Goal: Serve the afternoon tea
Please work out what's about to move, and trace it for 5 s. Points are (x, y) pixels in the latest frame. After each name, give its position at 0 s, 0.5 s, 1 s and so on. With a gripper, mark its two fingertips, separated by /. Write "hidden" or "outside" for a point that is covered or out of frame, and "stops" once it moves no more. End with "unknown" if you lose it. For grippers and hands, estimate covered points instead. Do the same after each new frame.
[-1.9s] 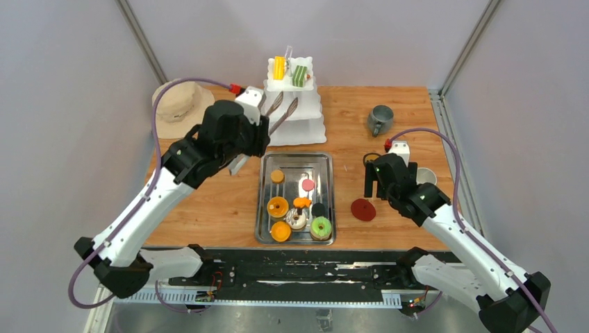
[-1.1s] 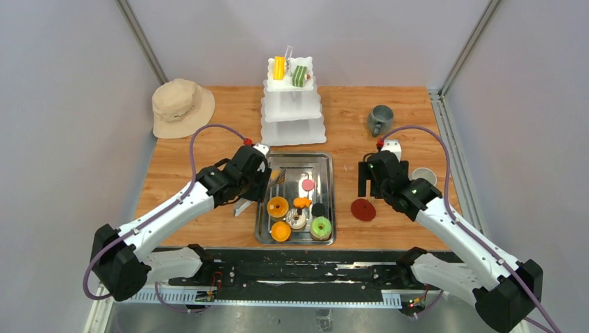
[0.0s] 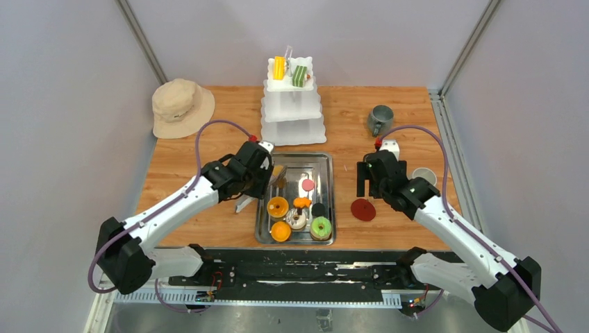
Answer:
metal serving tongs: (259, 191) (258, 150) (260, 143) (262, 137) (262, 129) (263, 121) (264, 121) (265, 121) (260, 140) (259, 167) (264, 189)
round orange biscuit: (278, 171) (283, 121) (282, 115) (281, 111) (276, 103) (273, 95) (275, 95) stops
robot's left gripper: (255, 187)/(265, 191) (255, 148)/(266, 152) (257, 139)/(269, 142) (258, 134)/(270, 137) (258, 128)/(270, 131) (258, 118)/(269, 118) (263, 117)/(275, 117) (261, 117)/(273, 117) (254, 134)/(263, 136) (265, 175)/(273, 180) (263, 188)/(271, 195)

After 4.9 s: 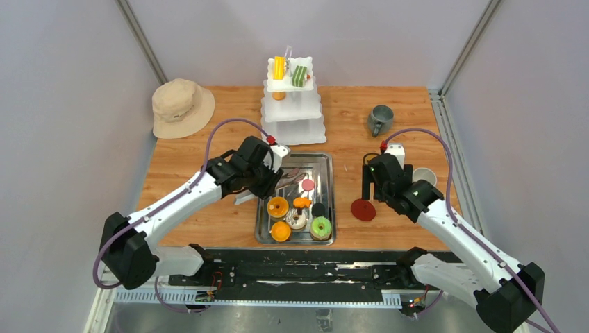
metal serving tongs: (267, 188) (258, 194) (268, 193) (276, 193) (278, 194) (280, 183) (276, 158) (264, 161) (259, 161) (265, 149) (269, 139)
pink macaron: (308, 185) (308, 185) (308, 185) (309, 185) (310, 183) (312, 166) (305, 132) (286, 134) (275, 135) hidden hidden
robot's left gripper: (267, 187)/(274, 193) (257, 193)/(265, 200) (266, 190)/(274, 198) (272, 191)/(280, 201) (277, 193)/(283, 201) (278, 182)/(286, 190) (272, 155)/(281, 161) (258, 156)/(269, 160) (255, 158)/(265, 160) (260, 148)/(269, 150) (265, 135)/(274, 136)

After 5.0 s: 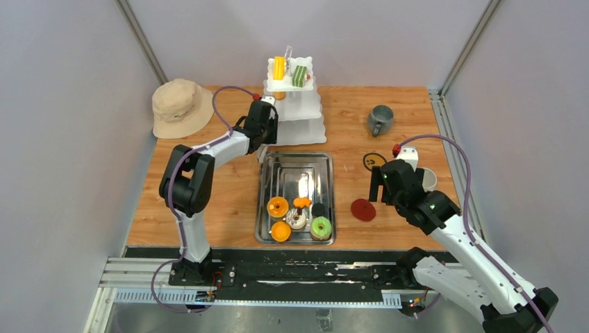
metal serving tongs: (270, 138) (271, 136) (271, 137) (268, 140) (258, 153) (249, 187) (247, 207) (246, 221) (249, 223) (250, 220) (250, 203)
robot's left gripper: (265, 135)/(274, 136) (266, 132)/(276, 133) (265, 134)/(277, 135) (262, 138)/(273, 138) (254, 154)/(265, 155) (246, 186)/(258, 188) (243, 211)/(254, 213) (239, 222)/(252, 223) (245, 225)/(256, 226) (250, 222)/(258, 222) (250, 203)/(257, 204)
robot's right gripper: (375, 188)/(403, 190) (377, 192)/(405, 193) (377, 192)/(405, 194) (377, 192)/(404, 194) (375, 194)/(402, 195) (370, 192)/(397, 193) (364, 191)/(390, 192) stops

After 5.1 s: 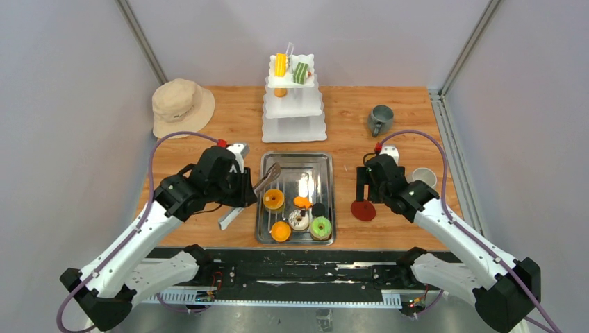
metal serving tongs: (249, 197) (246, 205) (249, 213) (255, 213) (257, 197) (257, 176) (262, 159) (277, 132) (286, 132) (290, 133) (295, 127)
orange glazed donut: (273, 199) (273, 199) (278, 199) (285, 199) (289, 183) (290, 160) (295, 140) (303, 107) (307, 104) (307, 105) (307, 100)
robot's left gripper: (251, 198)/(257, 199) (243, 208)/(252, 209) (240, 218)/(254, 219) (253, 217)/(262, 217) (253, 199)/(261, 200) (257, 175)/(264, 177) (259, 158)/(266, 161) (277, 128)/(285, 129) (286, 132)/(293, 131) (291, 136)/(297, 133) (296, 132)/(302, 129)
robot's right gripper: (360, 191)/(386, 191) (360, 192)/(386, 192) (359, 192)/(385, 191) (359, 192)/(385, 191) (359, 192)/(385, 191) (360, 190)/(387, 190) (361, 184)/(387, 184) (367, 186)/(393, 187) (371, 189)/(398, 190) (373, 190)/(399, 191) (374, 193)/(401, 194)

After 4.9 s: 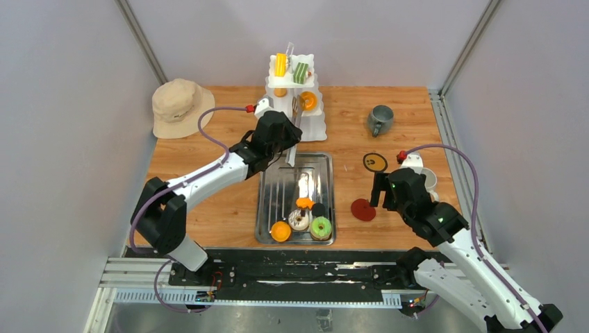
metal serving tongs: (294, 129) (298, 122) (300, 119) (299, 119) (292, 127) (279, 146) (273, 183) (271, 208) (272, 212) (272, 210) (266, 199)
orange glazed donut: (307, 101) (307, 93) (309, 90) (309, 89) (307, 91) stops
orange fish-shaped pastry: (305, 202) (305, 202) (305, 202) (305, 202) (305, 202) (305, 202) (305, 202) (305, 202) (305, 202) (305, 202) (293, 190)
robot's left gripper: (294, 133)/(300, 130) (298, 126)/(303, 122) (300, 122)/(305, 117) (300, 123)/(307, 117) (291, 128)/(298, 123) (277, 147)/(284, 144) (269, 193)/(278, 196) (264, 210)/(275, 215) (266, 212)/(276, 217) (269, 210)/(277, 214) (262, 200)/(269, 203)

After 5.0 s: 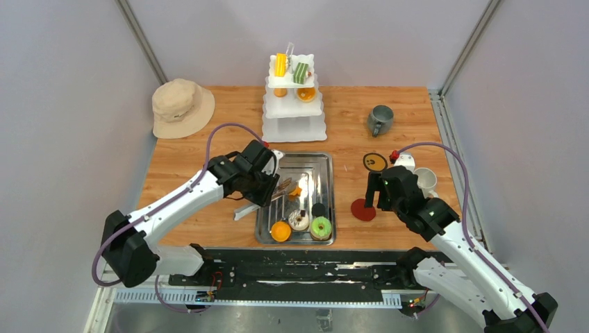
metal serving tongs: (266, 200) (261, 193) (259, 194) (260, 196) (262, 197) (262, 195) (261, 180) (254, 153) (260, 131) (269, 125) (271, 124)
orange fish-shaped pastry: (294, 190) (288, 187) (286, 186) (286, 186) (286, 185) (285, 184) (286, 165) (275, 128) (278, 107) (284, 103) (284, 103)
robot's left gripper: (262, 200)/(270, 204) (259, 191)/(265, 194) (251, 195)/(263, 200) (252, 199)/(264, 205) (255, 196)/(265, 203) (257, 195)/(265, 201) (257, 181)/(266, 186) (248, 153)/(258, 156) (255, 131)/(265, 133) (265, 125)/(274, 127) (268, 125)/(277, 127)

